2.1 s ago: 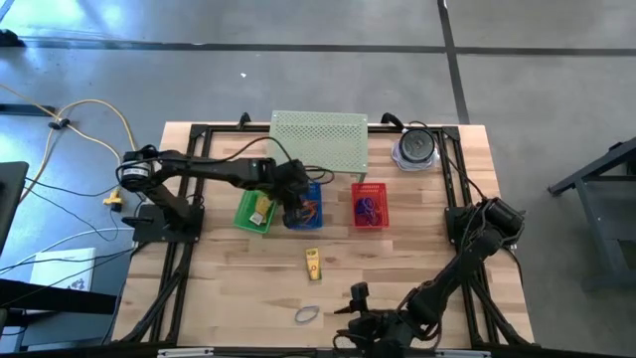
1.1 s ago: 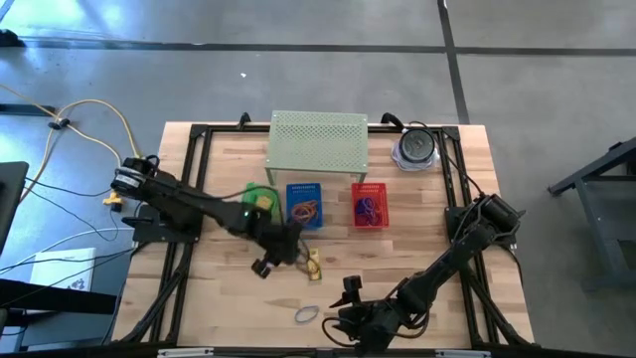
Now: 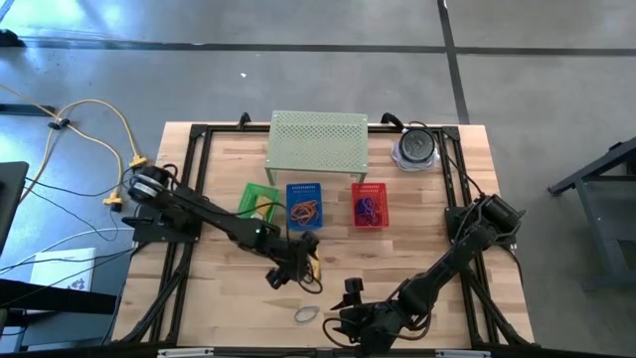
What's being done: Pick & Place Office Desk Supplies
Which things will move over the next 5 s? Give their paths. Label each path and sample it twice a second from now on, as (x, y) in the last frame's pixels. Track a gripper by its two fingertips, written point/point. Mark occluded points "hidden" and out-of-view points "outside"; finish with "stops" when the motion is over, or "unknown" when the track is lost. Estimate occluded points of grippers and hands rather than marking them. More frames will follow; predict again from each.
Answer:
yellow packet: (313, 265) (313, 265) (313, 265) (313, 265) (313, 265) (312, 267) (307, 270) (300, 271) hidden (269, 235) (263, 219)
robot's left gripper: (318, 260)/(302, 277) (322, 258)/(309, 278) (320, 263)/(303, 279) (323, 260)/(307, 275) (312, 263)/(298, 278) (306, 269)/(299, 276) (308, 269)/(302, 277) (295, 275)/(292, 285) (281, 271)/(280, 282) (260, 224)/(264, 234) (241, 191)/(249, 198)

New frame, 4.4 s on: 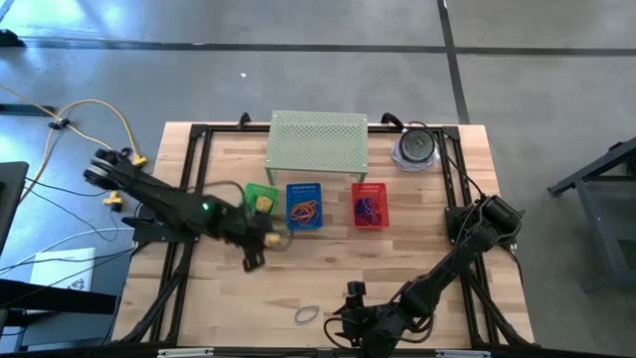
yellow packet: (270, 239) (264, 223) (258, 209) stops
robot's left gripper: (265, 239)/(268, 249) (244, 191)/(252, 197) (250, 198)/(257, 204) (253, 205)/(262, 211) (263, 204)/(271, 210) (269, 243)/(271, 256) (290, 292)/(290, 306) (294, 304)/(291, 319) (296, 302)/(294, 316) (302, 301)/(301, 315) (301, 301)/(301, 312)
robot's right gripper: (336, 333)/(334, 316) (336, 333)/(334, 316) (336, 333)/(334, 316) (336, 333)/(334, 316) (336, 332)/(334, 315) (337, 332)/(335, 315) (335, 348)/(333, 330) outside/(336, 339) stops

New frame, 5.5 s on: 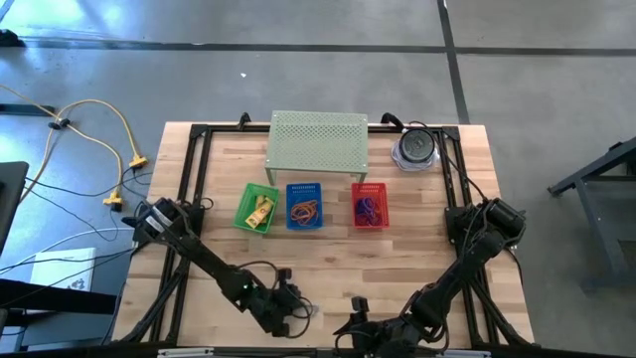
coiled white cable: (306, 312) (303, 313) hidden hidden hidden (304, 210) stops
robot's left gripper: (295, 304)/(295, 304) (296, 308)/(296, 308) (298, 301)/(298, 301) (305, 248)/(305, 248) (306, 207)/(306, 207) (304, 197)/(304, 197) (303, 199)/(304, 205) (299, 206)/(300, 214) (260, 197)/(260, 197) (248, 185)/(248, 185) (255, 193)/(255, 193)
robot's right gripper: (337, 355)/(335, 336) (338, 356)/(336, 337) outside/(339, 341) outside/(338, 342) outside/(343, 350) outside/(342, 351) outside/(335, 350) (338, 329)/(335, 315) (387, 270)/(387, 270) (399, 240)/(399, 240) (378, 229)/(379, 220)

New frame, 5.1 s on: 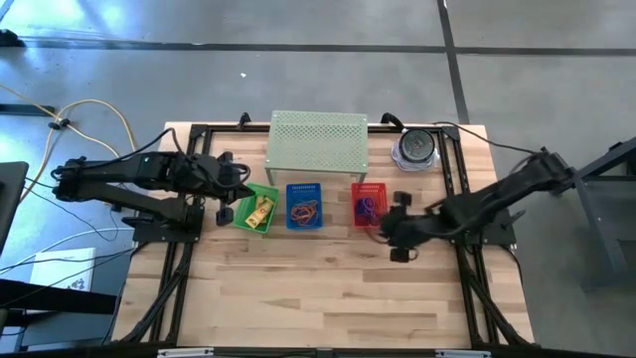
red plastic basket: (370, 206) (370, 206) (369, 207) (369, 208) (364, 197) (352, 165) (346, 146) (345, 140) stops
robot's left gripper: (255, 193)/(255, 193) (255, 193)/(255, 193) (257, 194)/(257, 194) (261, 196)/(261, 196) (265, 199)/(265, 199) (265, 199)/(265, 199) (265, 199)/(265, 199) (264, 206)/(264, 206) (264, 207)/(264, 207) (255, 207)/(256, 210) (250, 223)/(251, 236)
robot's right gripper: (377, 233)/(378, 221) (375, 234)/(375, 223) (375, 228)/(375, 227) (377, 227)/(377, 227) (376, 226)/(376, 225) (362, 190)/(362, 190) (347, 162)/(347, 162) (350, 159)/(350, 159) (351, 158)/(352, 151) (350, 172)/(351, 159) (345, 238)/(349, 224)

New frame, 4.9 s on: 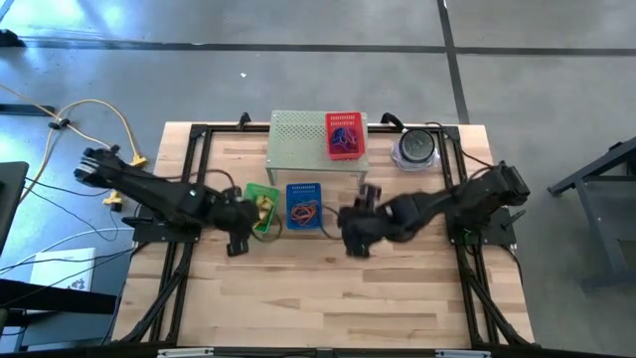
yellow packet: (259, 213) (259, 213) (259, 213) (259, 212) (259, 212) (272, 199) (288, 183) hidden hidden hidden hidden
green plastic basket: (256, 208) (256, 208) (256, 208) (256, 207) (256, 206) (269, 193) (285, 177) (295, 155) (303, 142) stops
robot's left gripper: (251, 218)/(253, 230) (249, 231)/(246, 243) (260, 229)/(256, 241) (261, 227)/(258, 239) (262, 227)/(261, 229) (260, 239)/(260, 239) (284, 223)/(284, 223) (306, 169)/(306, 169) (309, 163)/(309, 163) (311, 158)/(311, 159) (312, 154)/(313, 160)
robot's right gripper: (345, 222)/(348, 208) (344, 255)/(348, 240) (343, 253)/(346, 239) (340, 256)/(344, 242) (340, 256)/(344, 242) (341, 260)/(344, 245) (339, 260)/(342, 246) (338, 268)/(341, 253) (336, 271)/(339, 256) (336, 273)/(338, 258) (337, 276)/(339, 261)

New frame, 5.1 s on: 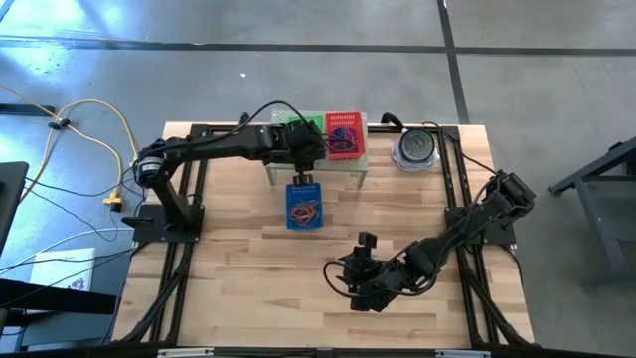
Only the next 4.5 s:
robot's left gripper: (313, 151)/(313, 159) (317, 159)/(317, 168) (290, 222)/(288, 231) (298, 225)/(297, 233) (301, 226)/(300, 234) (300, 225)/(299, 233) (307, 212)/(305, 220) (304, 214)/(303, 222) stops

